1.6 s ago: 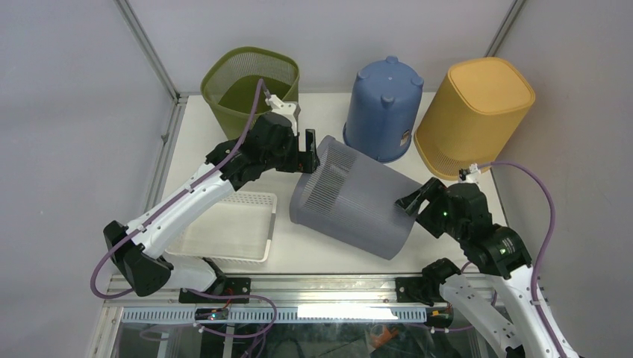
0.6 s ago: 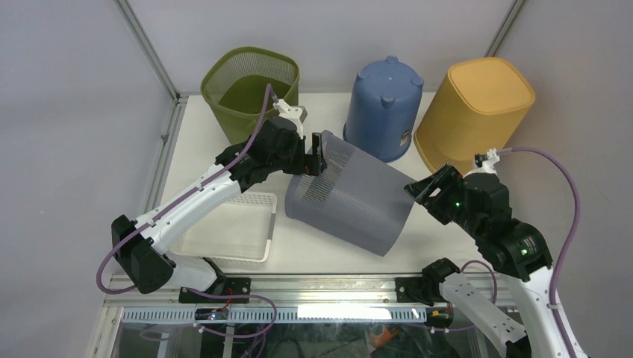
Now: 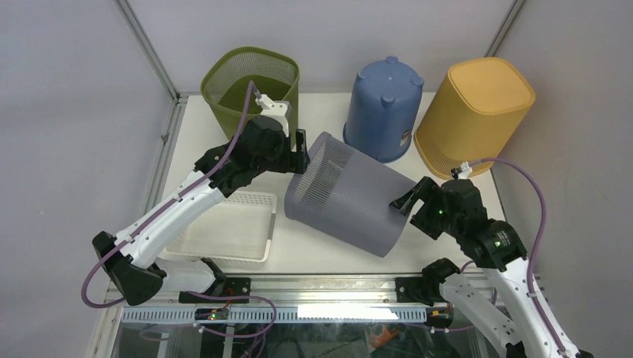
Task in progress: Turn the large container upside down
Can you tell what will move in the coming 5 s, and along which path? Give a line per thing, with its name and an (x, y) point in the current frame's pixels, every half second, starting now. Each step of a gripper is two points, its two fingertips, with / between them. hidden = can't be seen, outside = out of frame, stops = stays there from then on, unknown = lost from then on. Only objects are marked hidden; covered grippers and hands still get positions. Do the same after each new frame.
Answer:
grey mesh bin: (349, 196) (347, 193) (345, 190) (344, 189) (343, 189) (343, 188) (352, 181) (374, 173) (360, 156) stops
robot's left gripper: (283, 157)/(308, 159) (281, 161)/(305, 163) (289, 159)/(313, 162) (287, 155)/(308, 158) (281, 152)/(293, 153) (279, 156)/(284, 157) (283, 153)/(288, 153) (307, 167)/(311, 168) (313, 174)/(317, 175) (308, 168)/(325, 171) (300, 122)/(328, 132)
robot's right gripper: (392, 204)/(411, 219) (394, 203)/(401, 209) (394, 169)/(400, 174) (402, 193)/(423, 206) (388, 206)/(400, 218) (392, 206)/(394, 208) (395, 187)/(396, 188) (381, 146)/(385, 149) (369, 134)/(382, 145) (401, 136)/(424, 146) (438, 137)/(464, 148)

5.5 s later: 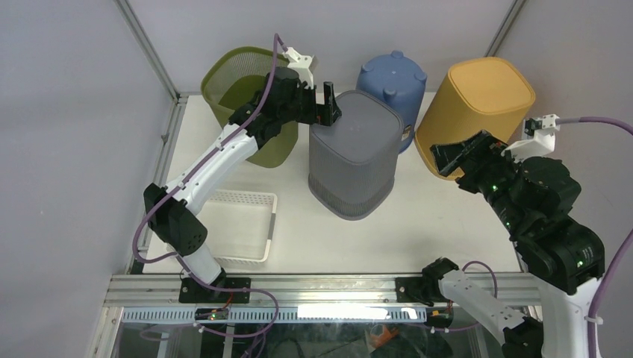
grey mesh bin: (355, 155) (383, 171) (427, 194) (427, 194) (427, 194) (437, 196) (437, 196) (444, 198) (471, 205) (479, 205) (486, 204)
green mesh bin: (254, 105) (254, 105) (254, 105) (254, 105) (254, 105) (254, 105) (254, 110) (271, 110) (261, 115) (289, 136) (312, 155)
robot's left gripper: (313, 109)/(340, 113) (353, 139)/(378, 143) (385, 132)/(408, 140) (293, 69)/(326, 73) (269, 90)/(300, 95) (278, 99)/(296, 102) (289, 95)/(290, 96) (272, 75)/(272, 75) (268, 78)/(269, 78) (301, 106)/(302, 106) (278, 117)/(290, 108)
robot's right gripper: (434, 145)/(459, 156) (441, 151)/(467, 163) (424, 152)/(451, 160) (407, 150)/(437, 160) (445, 159)/(480, 174) (475, 164)/(512, 183) (445, 109)/(477, 124) (340, 129)/(370, 135) (415, 153)/(448, 164) (384, 139)/(414, 150) (367, 155)/(395, 164)

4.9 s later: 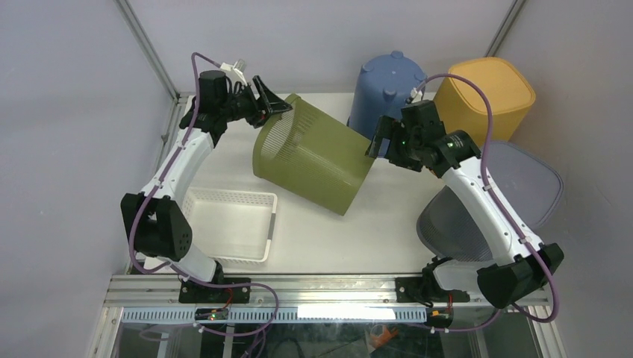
green mesh bin: (313, 154) (310, 157) (309, 159) (308, 160) (323, 158) (350, 167) stops
white perforated basket: (224, 225) (224, 225) (224, 225) (224, 225) (224, 225) (224, 225) (224, 225) (224, 225) (229, 214) (235, 121) (267, 108)
robot's left gripper: (281, 115)/(291, 107) (251, 119)/(269, 114) (244, 129)/(260, 126) (245, 133)/(259, 131) (252, 128)/(266, 127) (289, 149)/(307, 149) (257, 153)/(287, 154) (254, 210)/(277, 208) (277, 207)/(279, 207) (256, 93)/(257, 92) (247, 85)/(247, 84)
robot's right gripper: (368, 153)/(397, 162) (354, 163)/(377, 173) (348, 165)/(361, 173) (357, 167)/(362, 169) (351, 138)/(356, 141) (317, 116)/(325, 118) (351, 121)/(377, 124) (365, 129)/(395, 133) (363, 131)/(394, 134) (366, 133)/(396, 136) (377, 137)/(408, 141)

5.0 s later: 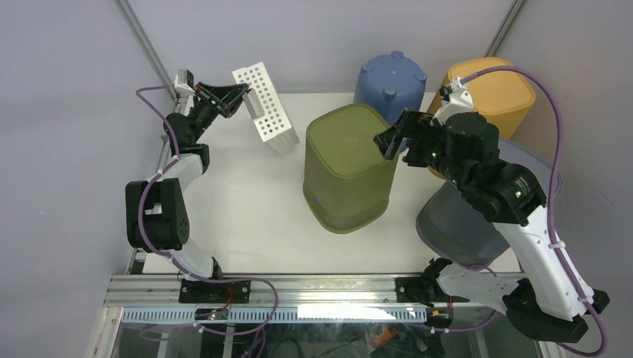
white perforated basket: (267, 108) (268, 125) (256, 141) (240, 157) (230, 143) (220, 130) (212, 135) (212, 140) (216, 145) stops
robot's left gripper: (247, 84)/(247, 83) (241, 97)/(241, 95) (219, 103)/(218, 102) (218, 151)/(202, 132) (201, 157)/(210, 136) (204, 165)/(219, 145) (211, 168)/(213, 142) (204, 167)/(204, 138) (210, 188)/(219, 162) (185, 138)/(204, 116) (188, 92)/(211, 88)
robot's right gripper: (377, 137)/(408, 140) (374, 140)/(404, 144) (375, 144)/(405, 148) (369, 150)/(402, 152) (385, 127)/(422, 128) (384, 136)/(420, 135) (385, 137)/(421, 137) (382, 138)/(418, 138) (379, 139)/(415, 139) (383, 137)/(419, 137) (427, 118)/(464, 123)

